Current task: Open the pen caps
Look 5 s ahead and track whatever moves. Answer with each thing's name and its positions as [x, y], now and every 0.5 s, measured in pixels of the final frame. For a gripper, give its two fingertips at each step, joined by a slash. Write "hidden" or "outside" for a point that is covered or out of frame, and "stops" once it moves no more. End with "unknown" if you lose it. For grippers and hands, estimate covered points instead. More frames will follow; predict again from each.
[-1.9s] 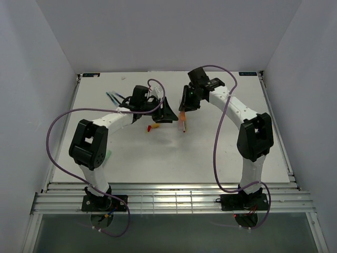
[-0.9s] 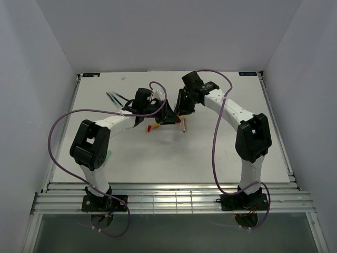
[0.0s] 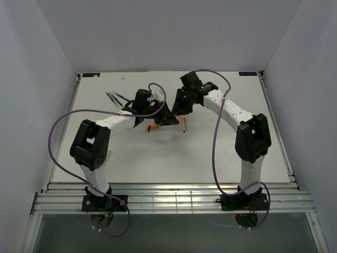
grey highlighter with orange tip: [177, 111] [175, 112] [175, 109] [182, 96] [191, 108] [193, 118] [193, 120] [193, 121] stops
orange highlighter cap: [175, 121] [174, 122] [173, 120] [172, 127] [148, 123] [140, 128] [141, 131] [142, 133] stops
robot's left gripper: [177, 123]/[179, 122] [176, 125]/[178, 124] [175, 126]/[177, 125] [175, 133]/[176, 132] [153, 122]/[155, 121] [140, 128]/[143, 126] [140, 133]/[143, 131] [140, 134]/[144, 132] [140, 134]/[144, 131] [139, 133]/[143, 130] [135, 131]/[139, 127]
robot's right gripper: [172, 114]/[175, 115] [170, 114]/[176, 116] [170, 116]/[173, 117] [179, 92]/[182, 93] [186, 103]/[189, 104] [191, 120]/[195, 121] [192, 121]/[195, 122] [191, 123]/[194, 123] [189, 123]/[194, 124] [189, 122]/[196, 123] [191, 128]/[201, 127]

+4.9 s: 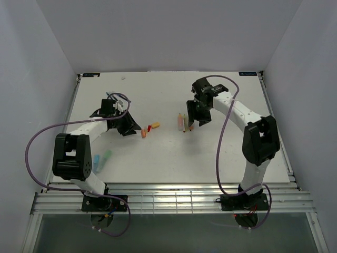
thin light blue pen: [112, 100] [112, 100] [112, 100] [112, 100] [112, 100] [112, 100] [112, 100] [112, 100] [112, 100] [114, 103] [133, 105]
clear pen cap: hidden [117, 106] [117, 106] [117, 106] [117, 106] [117, 106] [117, 106] [117, 107] [116, 107] [117, 110] [135, 114]
robot's left gripper: [136, 132]/[140, 128] [117, 92]/[123, 87] [106, 100]/[111, 96] [107, 101]/[113, 97] [112, 103]/[117, 99] [114, 104]/[119, 101] [113, 108]/[118, 105] [113, 107]/[118, 105] [113, 107]/[116, 106] [112, 110]/[113, 110] [114, 112]/[115, 111]
robot's right gripper: [190, 126]/[200, 125] [194, 140]/[206, 139] [194, 138]/[205, 137] [194, 138]/[204, 136] [195, 140]/[205, 139] stops

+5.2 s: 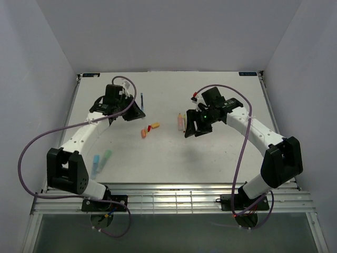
thin light blue pen: [142, 105] [155, 117] [159, 119] [158, 118] [156, 117] [178, 103] [197, 114] [200, 120] [199, 123] [196, 124] [196, 125]
clear pen cap: [143, 116] [153, 129] [156, 132] [156, 132] [155, 131] [148, 140] [142, 140] [138, 140] [139, 138] stops
robot's left gripper: [142, 115]/[143, 115] [155, 129]/[156, 129] [158, 130]/[158, 130] [159, 132]/[159, 131] [157, 133]/[158, 132] [149, 138]/[150, 138] [141, 138]/[142, 138] [136, 139]/[137, 139] [139, 137]/[140, 137] [139, 137]/[142, 135] [135, 133]/[140, 129]
robot's right gripper: [185, 136]/[195, 135] [170, 123]/[176, 125] [162, 121]/[167, 124] [156, 122]/[160, 125] [155, 122]/[155, 122] [173, 105]/[174, 105] [200, 121]/[201, 121] [199, 124]/[200, 124] [198, 128]/[199, 128] [194, 126]/[199, 126] [195, 123]/[200, 125]

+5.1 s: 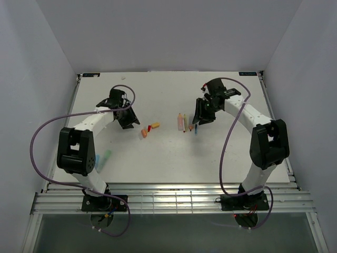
thin green pen: hidden hidden [116, 100] [116, 100] [116, 100] [116, 101] [117, 107] [140, 113] [163, 122] [167, 124] [168, 126]
robot's left gripper: [133, 126]/[138, 123] [119, 104]/[125, 100] [117, 100]/[122, 97] [117, 104]/[122, 101] [117, 104]/[120, 103] [117, 106]/[117, 106] [118, 112]/[118, 112] [149, 119]/[149, 119] [162, 125]/[162, 125] [167, 132]/[167, 132] [168, 132]/[168, 132]
robot's right gripper: [193, 123]/[199, 124] [194, 125]/[199, 125] [194, 126]/[199, 126] [195, 127]/[200, 127] [197, 127]/[203, 128] [198, 127]/[204, 127] [198, 127]/[203, 127] [190, 124]/[194, 126] [174, 119]/[179, 122] [169, 111]/[174, 114] [167, 113]/[170, 115]

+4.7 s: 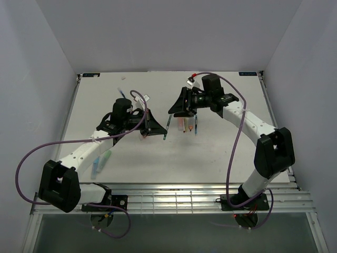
thin green pen: [168, 125] [168, 126] [168, 128] [167, 128] [165, 138] [162, 136] [158, 131] [155, 125] [156, 126] [160, 127] [169, 123]
clear pen cap: [171, 114] [171, 115] [170, 117] [168, 115] [167, 96] [167, 102] [166, 115] [166, 127] [162, 127] stops
robot's left gripper: [167, 132]/[167, 132] [168, 133]/[168, 133] [167, 134]/[170, 133] [170, 134]/[170, 134] [168, 137]/[168, 137] [161, 143]/[161, 143] [157, 129]/[157, 129] [158, 130]/[158, 130] [159, 131]/[159, 131] [162, 131]/[162, 131] [171, 129]/[171, 129]
robot's right gripper: [168, 112]/[173, 115] [167, 114]/[167, 114] [166, 115]/[167, 116] [164, 114]/[165, 115] [162, 100]/[162, 100] [164, 106]/[165, 107] [162, 119]/[163, 119] [165, 127]/[166, 127] [162, 127]/[165, 128] [172, 110]/[176, 112] [194, 130]/[199, 132]

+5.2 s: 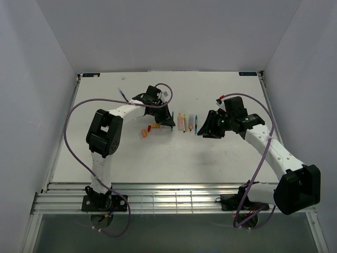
thin dark blue pen: [124, 96] [124, 96] [124, 96] [124, 96] [124, 96] [124, 96] [124, 96] [124, 96] [122, 98] [134, 104] [148, 111]
robot's left gripper: [174, 125]/[174, 125] [174, 129]/[176, 128] [172, 126]/[175, 125] [140, 93]/[144, 91] [125, 100]/[130, 97] [123, 99]/[128, 96] [122, 100]/[128, 98] [124, 100]/[124, 100] [122, 102]/[123, 102] [136, 101]/[136, 100] [160, 123]/[160, 123]
robot's right gripper: [198, 134]/[203, 135] [203, 134]/[207, 136] [202, 135]/[207, 136] [202, 137]/[206, 139] [202, 140]/[207, 142] [202, 143]/[207, 145] [202, 143]/[207, 145] [203, 142]/[207, 144] [202, 140]/[207, 141] [191, 127]/[196, 130] [163, 115]/[167, 118]

